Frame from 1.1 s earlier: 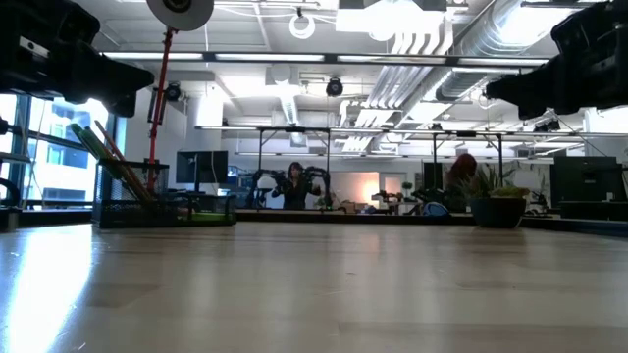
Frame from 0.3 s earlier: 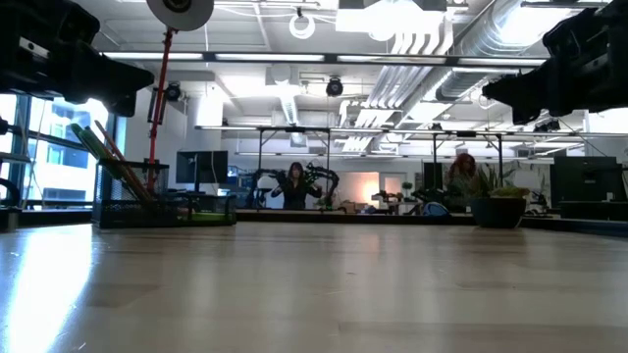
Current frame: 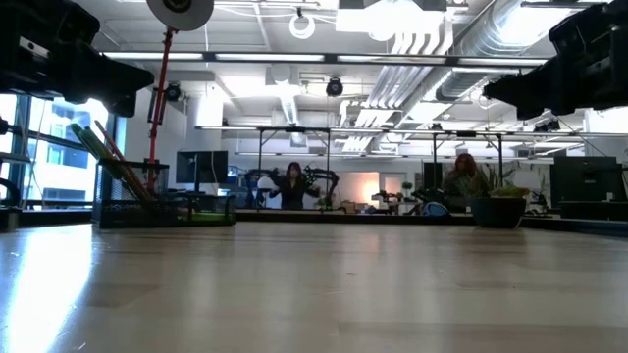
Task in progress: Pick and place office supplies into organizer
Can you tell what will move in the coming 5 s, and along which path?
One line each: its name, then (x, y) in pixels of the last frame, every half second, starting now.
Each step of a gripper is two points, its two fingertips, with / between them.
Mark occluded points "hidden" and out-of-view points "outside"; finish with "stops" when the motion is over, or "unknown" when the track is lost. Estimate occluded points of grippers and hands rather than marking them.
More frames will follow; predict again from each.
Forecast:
robot's left gripper: (152, 80)/(152, 80) (151, 91)/(151, 91) stops
robot's right gripper: (485, 92)/(485, 92) (487, 109)/(487, 109) (487, 110)/(487, 110) (476, 116)/(476, 116) (476, 118)/(476, 118) (476, 118)/(476, 118) (481, 108)/(481, 108) (489, 110)/(489, 110) (490, 88)/(490, 88) stops

